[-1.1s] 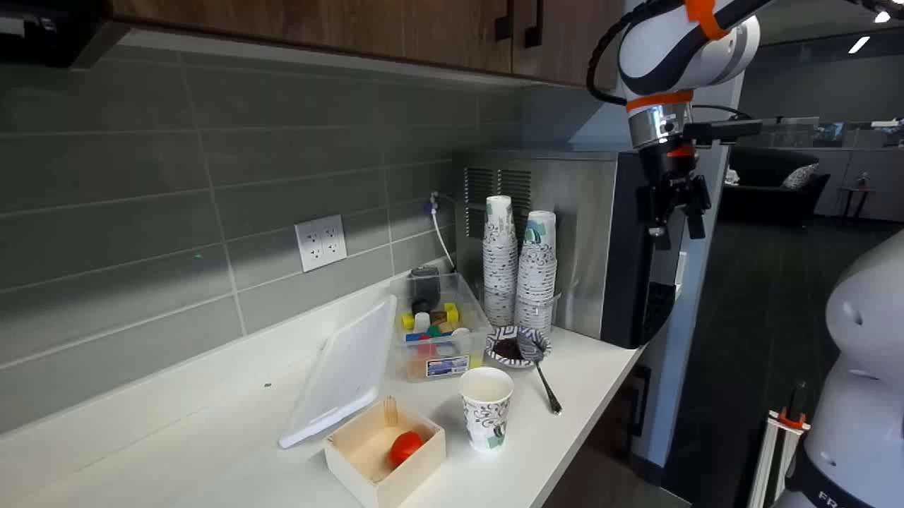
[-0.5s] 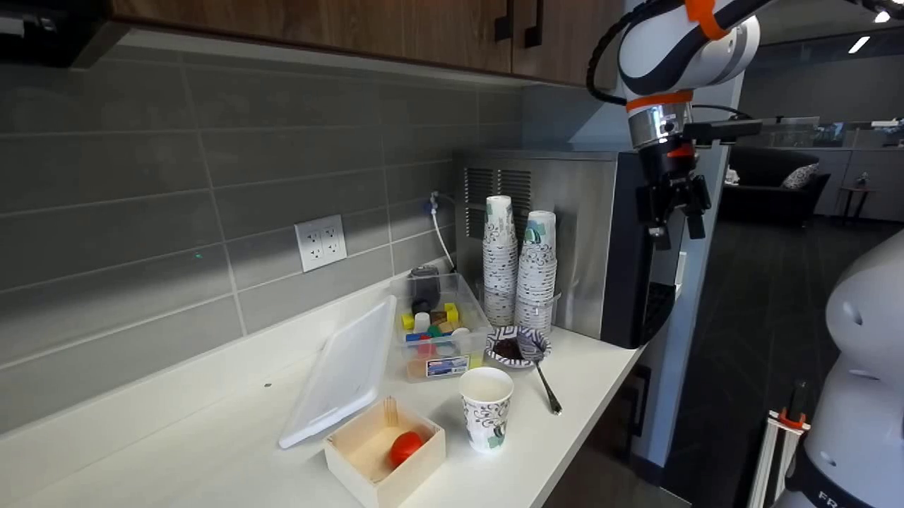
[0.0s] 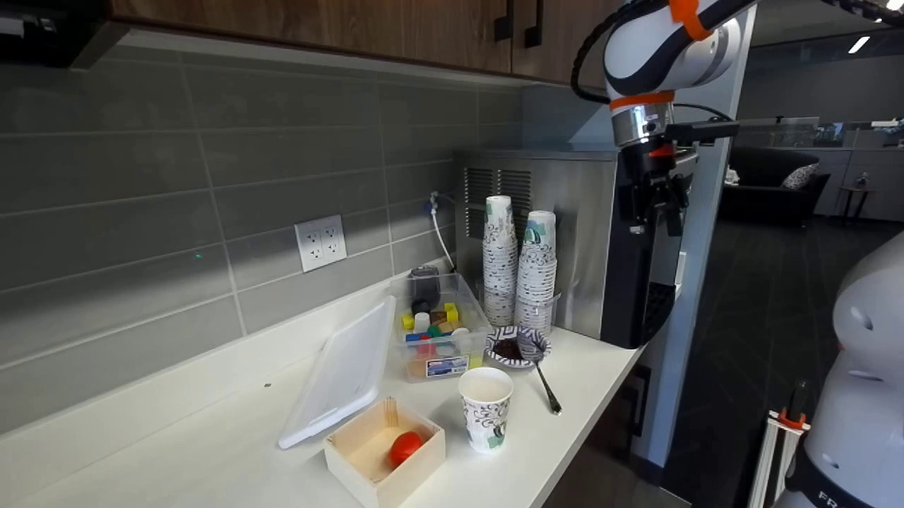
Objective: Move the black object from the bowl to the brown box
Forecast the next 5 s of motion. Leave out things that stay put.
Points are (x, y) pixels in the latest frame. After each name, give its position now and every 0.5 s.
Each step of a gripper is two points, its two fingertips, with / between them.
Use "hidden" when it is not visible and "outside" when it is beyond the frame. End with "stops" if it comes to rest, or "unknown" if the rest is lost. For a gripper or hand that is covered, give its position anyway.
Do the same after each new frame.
gripper: (675, 236)/(647, 247) (590, 235)/(566, 249) (530, 251)/(506, 264) (491, 262)/(469, 275) (465, 272)/(444, 285) (449, 281)/(428, 294) (443, 296)/(421, 309) (435, 298)/(412, 312) (432, 314)/(416, 323) (427, 313)/(419, 317) (424, 306)/(417, 310)

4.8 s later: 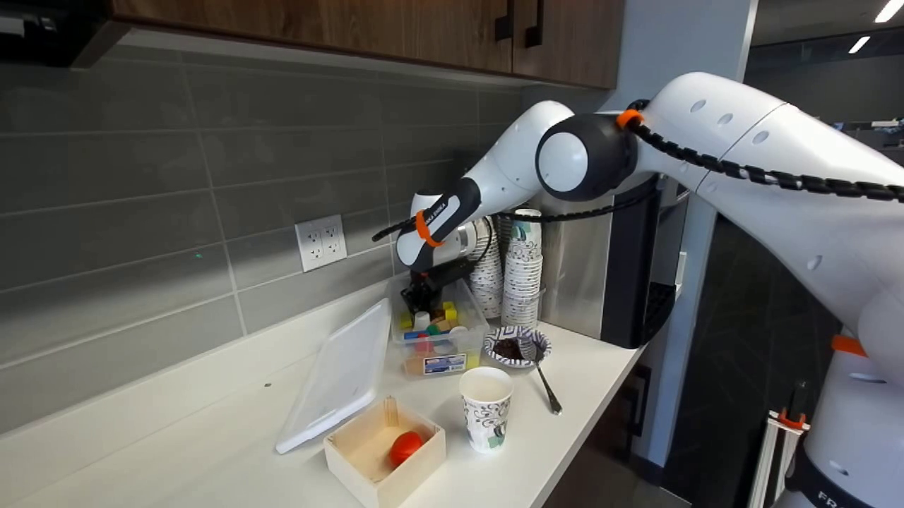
small black object: (418, 303) (415, 289) (421, 288) (439, 298) (448, 309) (448, 321) (442, 349) (433, 378) (420, 400) (401, 416) (384, 433)
gripper: (427, 311)/(419, 315) (423, 295)/(415, 300) (438, 291)/(431, 297) (459, 302)/(452, 310) (478, 314)/(472, 324) (474, 323)/(469, 333) (463, 349)/(460, 361) (452, 375)/(451, 387) (440, 396)/(441, 407) (419, 414)/(420, 426) (406, 419)/(409, 438)

